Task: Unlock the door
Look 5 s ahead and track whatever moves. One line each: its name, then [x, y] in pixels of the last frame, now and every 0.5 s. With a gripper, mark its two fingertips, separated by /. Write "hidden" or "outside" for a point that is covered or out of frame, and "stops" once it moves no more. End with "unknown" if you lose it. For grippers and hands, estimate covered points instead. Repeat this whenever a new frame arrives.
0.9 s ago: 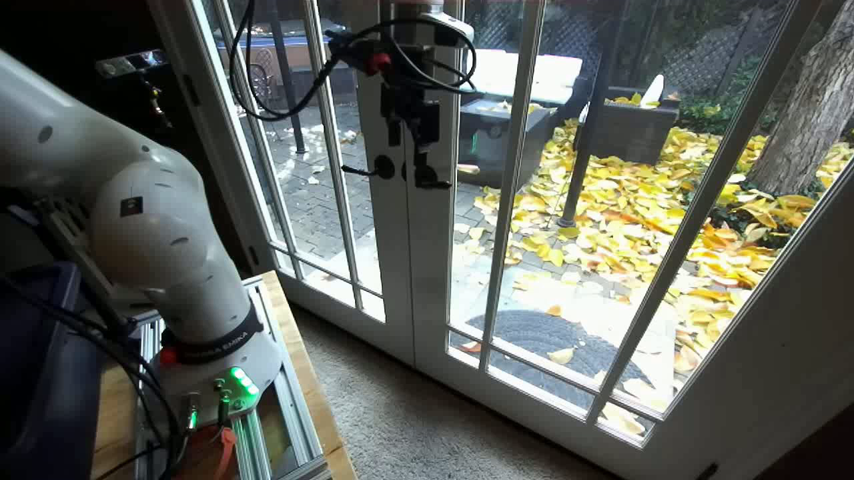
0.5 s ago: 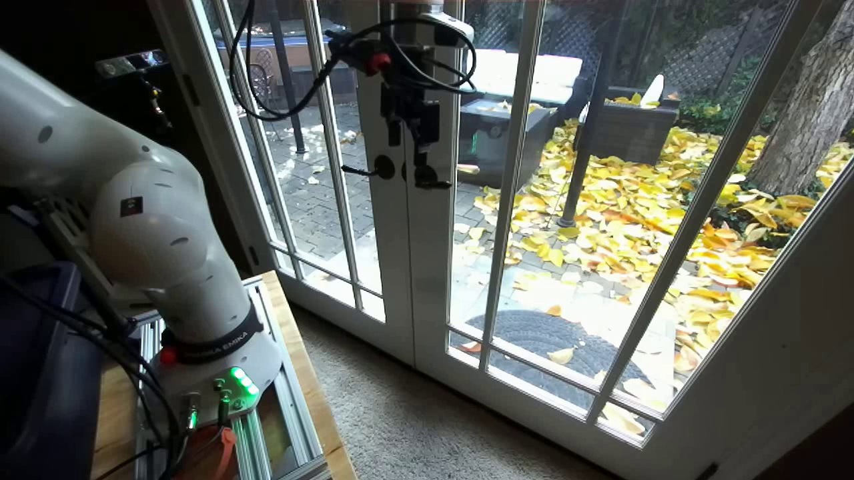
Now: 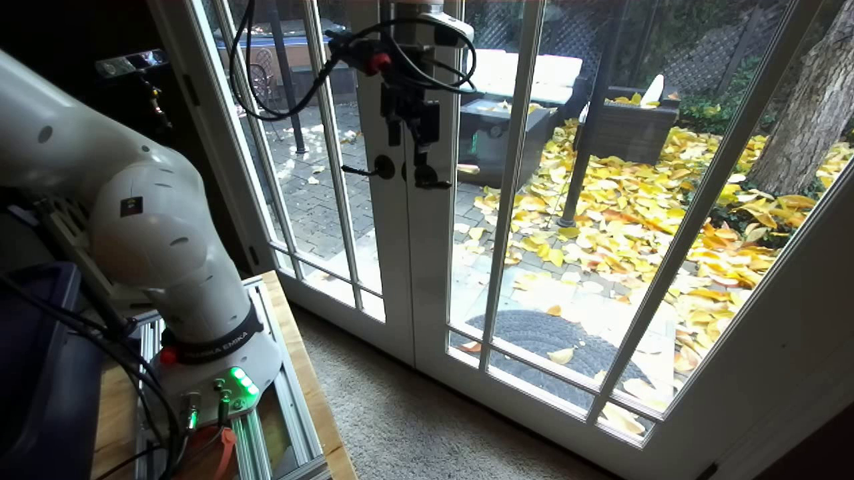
gripper: [420, 163]/[397, 146] [421, 160]/[398, 145] [419, 95]/[396, 105] [426, 82]/[402, 108] [424, 83]/[400, 109] [408, 91]/[382, 118] [411, 90]/[386, 120] [417, 94]/[392, 123] [422, 110]/[398, 136] [424, 108]/[412, 124] [427, 110]/[414, 125]

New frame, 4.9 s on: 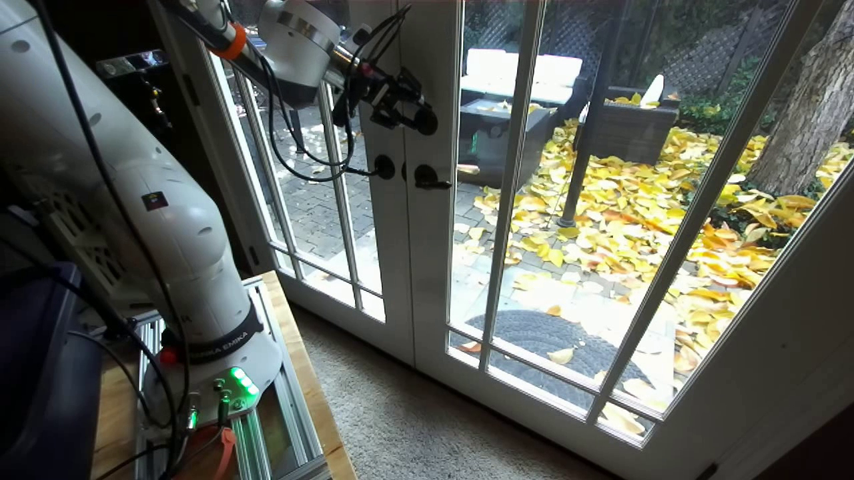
gripper: [428, 109]/[415, 124] [428, 112]/[417, 124] [424, 117]/[418, 124] [420, 121]/[418, 124] [422, 122]/[419, 123] [423, 122]/[419, 122] [424, 123]/[421, 122] [424, 125]/[422, 122] [425, 125]/[422, 122] [412, 126]/[394, 110] [384, 124]/[351, 110]

